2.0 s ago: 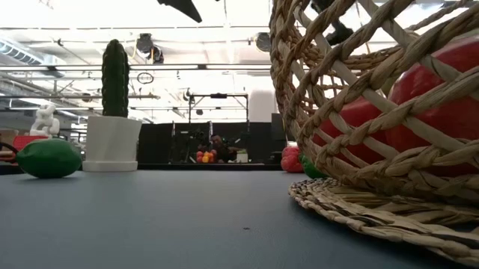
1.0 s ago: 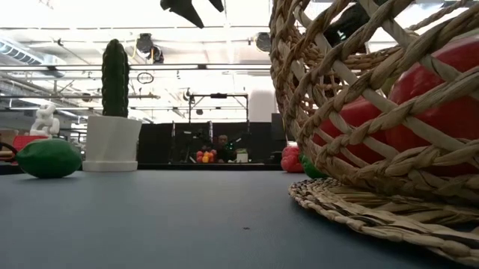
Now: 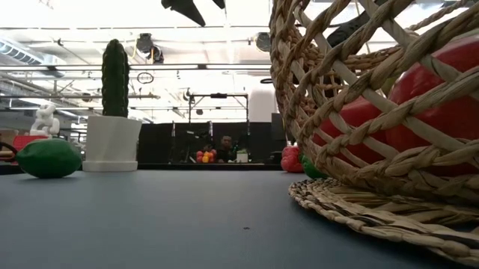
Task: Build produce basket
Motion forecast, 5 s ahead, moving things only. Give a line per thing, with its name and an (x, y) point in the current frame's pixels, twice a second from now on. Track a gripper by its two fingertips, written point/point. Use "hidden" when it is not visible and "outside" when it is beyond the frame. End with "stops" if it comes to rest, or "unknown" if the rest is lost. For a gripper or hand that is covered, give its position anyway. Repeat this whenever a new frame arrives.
red bell pepper: (295, 159) (295, 159) (295, 159) (291, 159) (288, 158) (284, 158) (277, 104) hidden hidden hidden hidden
robot's left gripper: (206, 27)/(224, 10) (208, 25)/(226, 8) (208, 25)/(226, 8) (208, 25)/(226, 7) (209, 25)/(226, 7) (208, 26)/(225, 8) (199, 31)/(215, 16) (199, 31)/(215, 16) (199, 27)/(216, 8) (211, 17)/outside (214, 15)/outside
robot's right gripper: (294, 147)/(314, 154) (294, 147)/(313, 154) (295, 162)/(311, 166) (297, 161)/(310, 165) (300, 162)/(303, 163) (297, 158)/(299, 159) (291, 105)/(292, 106) (303, 28)/(303, 29) outside outside outside

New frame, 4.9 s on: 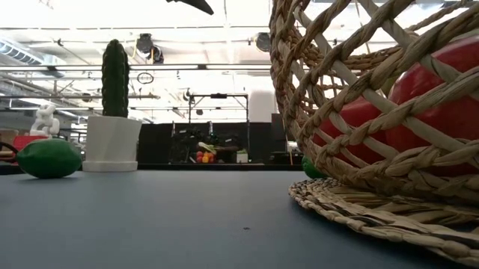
robot's left gripper: (214, 15)/outside (215, 13)/outside (215, 14)/outside (215, 14)/outside (215, 15)/outside (214, 15)/outside (214, 15)/outside (214, 15)/outside (201, 26)/(225, 5) (189, 38)/(209, 21) (191, 42)/(206, 26)
robot's right gripper: outside outside (311, 3)/(311, 3) outside outside outside outside outside outside outside outside

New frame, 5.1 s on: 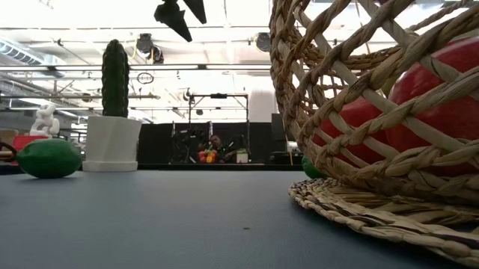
red bell pepper: hidden (422, 13) (419, 64) (415, 76) hidden hidden hidden hidden hidden hidden hidden
green lime: (49, 158) (49, 158) (49, 158) (49, 158) (49, 158) (49, 158) (49, 158) (49, 158) (52, 158) (61, 158) (75, 139)
robot's left gripper: (191, 42)/(205, 25) (193, 41)/(204, 23) (188, 43)/(198, 26) (188, 43)/(198, 26) (156, 49)/(171, 32) (105, 80)/(131, 75) (43, 105)/(63, 112) (47, 131)/(62, 139) (46, 153)/(60, 161) (62, 159)/(75, 165) (72, 146)/(89, 145)

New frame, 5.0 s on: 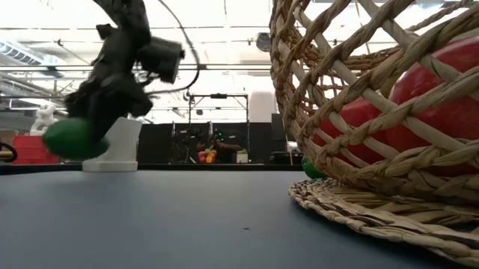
green lime: (75, 139) (176, 66) hidden hidden hidden hidden hidden hidden hidden hidden hidden
robot's left gripper: (72, 146)/(89, 145) (168, 83)/(192, 66) outside outside outside outside outside outside outside outside outside

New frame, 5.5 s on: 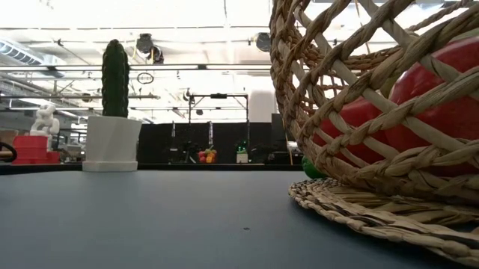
green lime: hidden hidden hidden hidden hidden hidden (364, 32) (352, 105) stops
robot's left gripper: outside outside outside outside outside outside (353, 26)/outside (352, 23)/outside (293, 7)/outside (237, 71)/(248, 54) (236, 82)/(254, 63)
robot's right gripper: outside outside outside outside outside outside outside outside outside outside (312, 37)/(320, 47)

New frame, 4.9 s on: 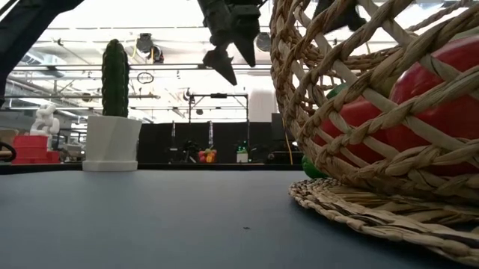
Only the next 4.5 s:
robot's left gripper: (235, 84)/(252, 67) (237, 75)/(261, 52) (247, 62)/(277, 34) (255, 59)/(286, 30) (258, 57)/(288, 28) (257, 58)/(288, 30) (257, 58)/(288, 30) (258, 56)/(289, 27) (259, 55)/(289, 25) (261, 54)/(289, 23)
robot's right gripper: (310, 26)/(318, 37) (319, 63)/(327, 78) (326, 94)/(323, 106) (340, 124)/(331, 131) (356, 142)/(342, 146) (362, 160)/(346, 159) (364, 167)/(346, 164) (358, 163)/(347, 163) (331, 114)/(331, 115) (320, 53)/(330, 62)

